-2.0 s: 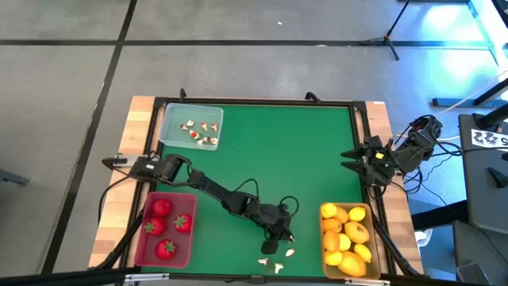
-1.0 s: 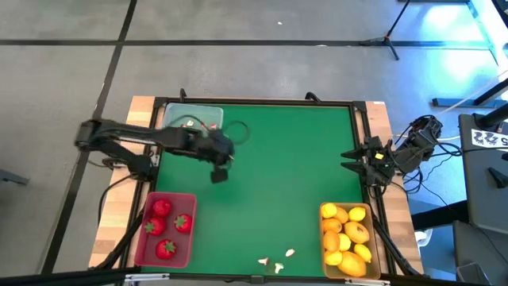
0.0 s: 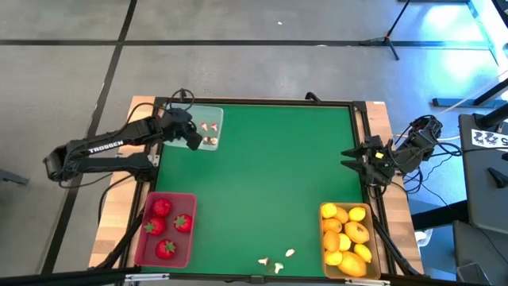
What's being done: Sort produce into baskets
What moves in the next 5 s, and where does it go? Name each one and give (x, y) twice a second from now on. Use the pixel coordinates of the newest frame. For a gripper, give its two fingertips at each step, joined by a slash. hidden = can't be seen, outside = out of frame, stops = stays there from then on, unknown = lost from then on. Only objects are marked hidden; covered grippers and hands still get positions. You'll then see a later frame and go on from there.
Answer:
small pinkish mushroom: (264, 261) (264, 261) (264, 261) (264, 261) (264, 261) (264, 261) (264, 261) (258, 264) (249, 269) stops
robot's left gripper: (193, 127)/(196, 129) (201, 130)/(208, 137) (228, 163)/(227, 173) (245, 213)/(240, 224) (260, 234)/(255, 246) (265, 247)/(259, 258) (269, 254)/(263, 265) (274, 265)/(267, 274) (269, 253)/(263, 263) (244, 251)/(236, 261) (246, 255)/(238, 265)

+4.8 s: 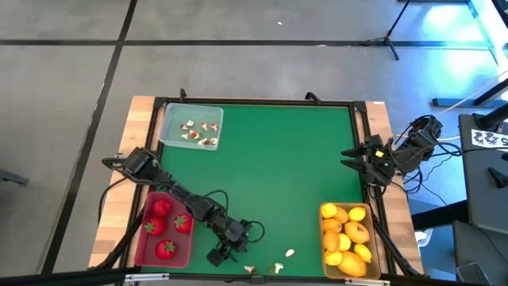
robot's left gripper: (245, 253)/(237, 262) (249, 262)/(240, 271) (252, 262)/(243, 272) (254, 265)/(245, 274) (255, 264)/(246, 273) (253, 265)/(247, 271) (256, 257)/(253, 261) (255, 254)/(249, 264) (254, 256)/(244, 270) (258, 258)/(248, 272) (256, 260)/(248, 271)

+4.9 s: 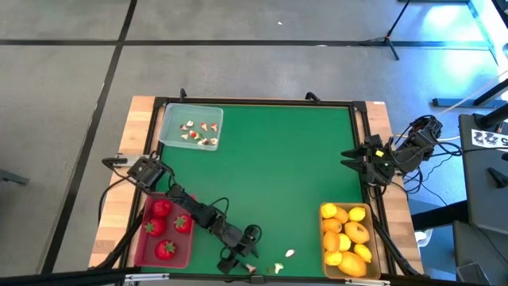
small pinkish mushroom: (251, 269) (253, 266) (253, 266) (253, 266) (253, 266) (253, 266) (254, 266) (254, 265) (255, 257) (243, 212) (218, 147)
robot's left gripper: (257, 259)/(248, 271) (255, 261)/(250, 269) (254, 253)/(251, 258) (256, 252)/(249, 261) (257, 254)/(245, 267) (258, 264)/(246, 275) (259, 264)/(249, 273) (256, 265)/(252, 269) (257, 258)/(255, 260) (244, 218)/(242, 220) (219, 145)/(220, 147)

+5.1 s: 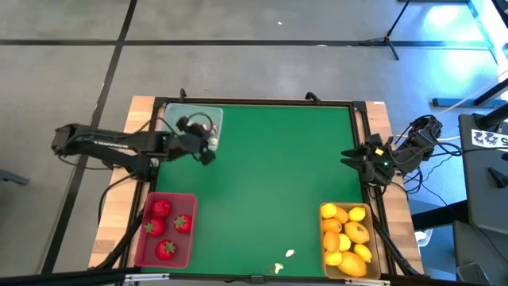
robot's left gripper: (212, 134)/(214, 136) (195, 124)/(200, 128) (212, 135)/(217, 141) (242, 180)/(241, 187) (268, 212)/(268, 220) (286, 226)/(286, 235) (295, 241)/(295, 249) (293, 251)/(293, 259) (294, 256)/(293, 268) (291, 243)/(292, 255) (288, 243)/(288, 255)

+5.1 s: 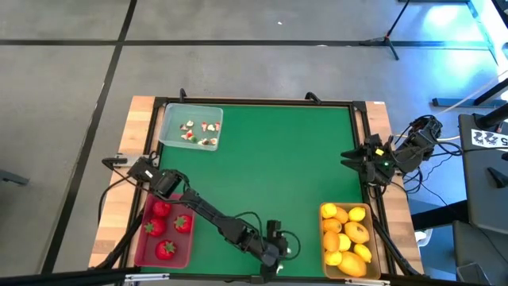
small white mushroom: (288, 251) hidden hidden hidden hidden hidden hidden hidden hidden hidden (196, 123)
robot's left gripper: (288, 244)/(287, 257) (289, 244)/(287, 256) (289, 243)/(288, 256) (288, 246)/(287, 252) (280, 214)/(280, 219) (233, 139)/(235, 144) (195, 116)/(199, 119) (195, 120)/(202, 124) (194, 125)/(204, 129) (203, 130)/(212, 135) (234, 162)/(236, 171)

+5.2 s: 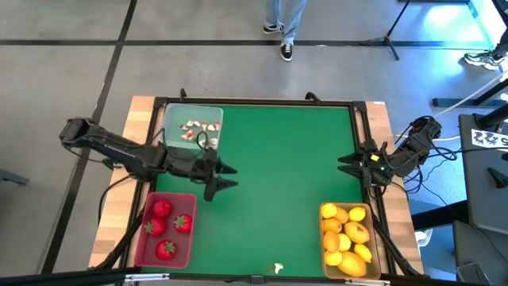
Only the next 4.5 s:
robot's left gripper: (238, 172)/(238, 183) (249, 195)/(248, 207) (260, 209)/(258, 222) (277, 227)/(275, 241) (281, 229)/(279, 243) (281, 223)/(280, 238) (277, 232)/(276, 248) (285, 247)/(283, 262) (281, 256)/(279, 271) (283, 258)/(281, 272)

